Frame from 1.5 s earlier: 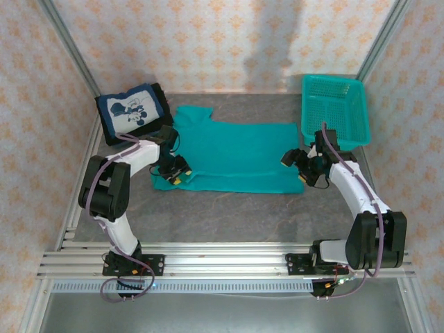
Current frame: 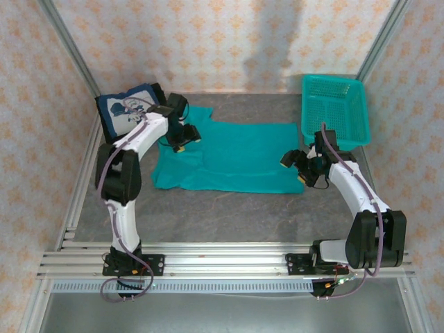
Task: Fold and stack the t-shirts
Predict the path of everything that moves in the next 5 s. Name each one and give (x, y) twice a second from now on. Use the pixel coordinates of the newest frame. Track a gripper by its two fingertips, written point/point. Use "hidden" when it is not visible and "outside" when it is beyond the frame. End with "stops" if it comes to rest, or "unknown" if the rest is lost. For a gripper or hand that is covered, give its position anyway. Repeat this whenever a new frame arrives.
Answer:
teal t-shirt: (226, 155) (226, 155) (226, 155) (226, 155) (222, 164) (228, 177) (226, 186) (220, 190) stops
robot's left gripper: (184, 148)/(197, 141) (175, 168)/(177, 167) (160, 171)/(163, 169) (170, 173)/(172, 172) (160, 192)/(162, 191) (165, 205)/(168, 203) (161, 222)/(164, 220) (150, 210)/(165, 199) (155, 141)/(170, 137) (161, 141)/(173, 139) (166, 140)/(175, 138)
robot's right gripper: (284, 164)/(298, 177) (280, 162)/(294, 176) (285, 171)/(301, 183) (279, 175)/(284, 178) (284, 188)/(288, 190) (296, 210)/(301, 212) (300, 213)/(305, 215) (291, 192)/(305, 198) (277, 152)/(298, 160) (275, 153)/(295, 161) (280, 161)/(299, 168)

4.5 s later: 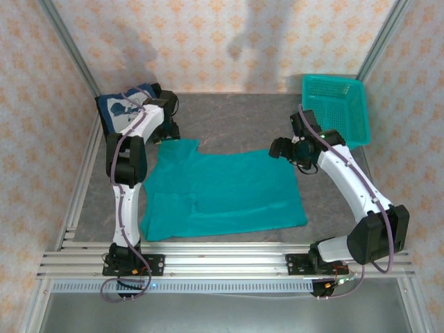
teal t-shirt: (219, 191) (219, 191) (219, 191) (219, 191) (219, 191) (219, 191) (219, 191) (219, 191) (219, 190) (220, 191) (222, 201)
robot's left gripper: (161, 141)/(173, 139) (166, 140)/(174, 139) (169, 142)/(169, 142) (167, 141)/(167, 141) (166, 140)/(166, 140) (166, 140)/(166, 140) (166, 140)/(166, 140) (165, 138)/(165, 138) (163, 136)/(163, 136) (159, 146)/(159, 146) (154, 172)/(154, 172)
robot's right gripper: (275, 153)/(295, 161) (280, 161)/(299, 168) (280, 149)/(294, 153) (282, 143)/(293, 146) (283, 144)/(291, 147) (283, 146)/(292, 148) (283, 148)/(287, 149) (284, 149)/(284, 149) (291, 154)/(291, 154) (291, 149)/(291, 149) (297, 165)/(297, 165)

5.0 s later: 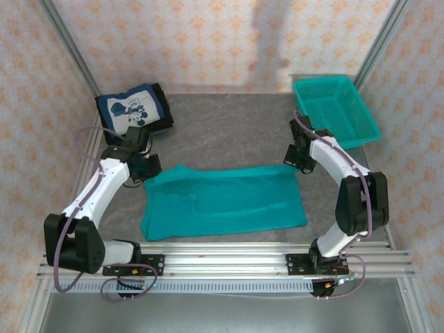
teal t-shirt: (222, 201) (223, 206) (223, 207) (223, 207) (223, 207) (223, 207) (223, 207) (223, 207) (222, 206) (222, 197) (221, 191)
robot's left gripper: (154, 172)/(154, 172) (151, 194)/(151, 194) (146, 210)/(158, 204) (147, 198)/(163, 189) (151, 205)/(166, 198) (152, 208)/(166, 199) (152, 210)/(164, 202) (158, 210)/(159, 209) (155, 183)/(155, 183) (156, 149)/(156, 149) (154, 139)/(154, 139)
robot's right gripper: (297, 165)/(297, 165) (300, 188)/(300, 188) (295, 196)/(306, 202) (283, 185)/(298, 193) (287, 202)/(300, 208) (288, 210)/(297, 215) (293, 211)/(293, 211) (292, 204)/(292, 204) (289, 183)/(289, 183) (289, 153)/(289, 153) (289, 144)/(289, 144)

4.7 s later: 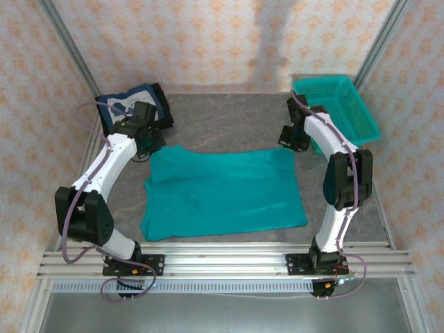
teal t-shirt: (221, 192) (221, 190) (222, 200) (223, 205) stops
robot's left gripper: (155, 146)/(155, 146) (154, 141)/(154, 141) (149, 172)/(149, 172) (149, 196)/(149, 196) (150, 210)/(150, 210) (141, 204)/(154, 195) (164, 194)/(178, 192) (173, 194)/(179, 194) (178, 198)/(179, 198) (179, 224)/(189, 224) (162, 206)/(178, 199)
robot's right gripper: (289, 148)/(289, 148) (289, 145)/(289, 145) (293, 165)/(293, 165) (296, 185)/(296, 185) (296, 198)/(296, 198) (288, 185)/(305, 194) (265, 181)/(287, 190) (264, 181)/(286, 190) (262, 174)/(284, 182) (261, 171)/(282, 179) (252, 176)/(274, 182)

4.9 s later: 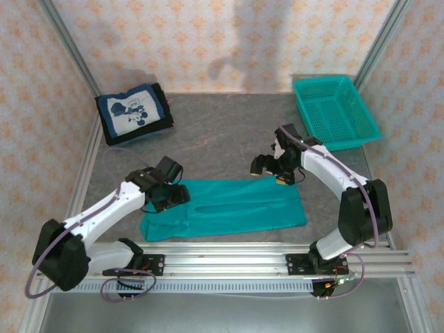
teal t-shirt: (223, 206) (222, 205) (222, 204) (221, 203) (223, 192) (224, 181) (225, 170) (215, 170) stops
robot's left gripper: (169, 205)/(185, 199) (155, 209)/(169, 203) (156, 200)/(170, 194) (152, 174)/(169, 165) (168, 190)/(168, 190) (202, 146)/(202, 146) (219, 120)/(220, 120) (218, 119)/(228, 114) (184, 111)/(202, 103) (175, 223)/(190, 219) (187, 226)/(197, 222)
robot's right gripper: (254, 174)/(276, 181) (261, 185)/(284, 191) (277, 186)/(300, 194) (276, 169)/(296, 177) (281, 194)/(281, 194) (277, 200)/(277, 200) (241, 210)/(241, 210) (222, 209)/(228, 215) (239, 198)/(255, 206) (233, 218)/(247, 222) (232, 220)/(245, 223)

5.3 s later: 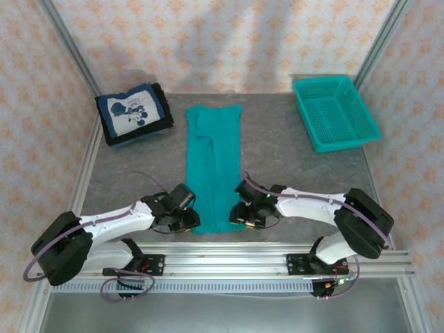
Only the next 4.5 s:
teal t-shirt: (214, 170) (213, 169) (212, 169) (212, 161) (212, 154) (212, 148) stops
robot's left gripper: (192, 226)/(198, 224) (195, 225)/(197, 225) (189, 223)/(190, 223) (189, 200)/(189, 200) (188, 169)/(188, 169) (190, 156)/(190, 156) (190, 151)/(190, 151) (186, 118)/(195, 111) (179, 139)/(185, 135) (195, 155)/(196, 155)
robot's right gripper: (234, 221)/(246, 225) (238, 224)/(241, 225) (239, 222)/(239, 222) (235, 197)/(235, 197) (239, 166)/(239, 166) (239, 158)/(239, 158) (237, 153)/(237, 153) (237, 111)/(247, 119) (244, 140)/(247, 142) (234, 145)/(234, 145)

